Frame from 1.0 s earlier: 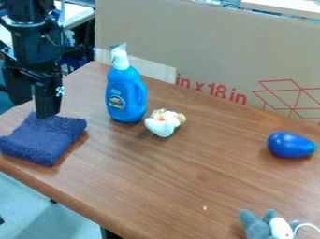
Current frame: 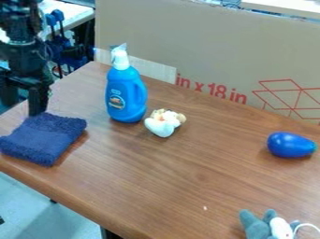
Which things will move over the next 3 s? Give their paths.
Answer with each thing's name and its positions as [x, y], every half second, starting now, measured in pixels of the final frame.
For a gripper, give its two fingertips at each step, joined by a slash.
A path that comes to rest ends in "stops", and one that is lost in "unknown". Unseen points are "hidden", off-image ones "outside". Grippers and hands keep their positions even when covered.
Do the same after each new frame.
dark blue folded towel: [42, 138] [42, 138] [46, 136] [94, 185] [147, 209] [167, 205] [161, 204]
black robot gripper: [10, 105]/[37, 115] [22, 126]/[48, 136] [27, 132]/[55, 139] [77, 174]/[102, 190] [130, 194]/[156, 215] [138, 179]/[166, 198] [116, 159]/[146, 177]

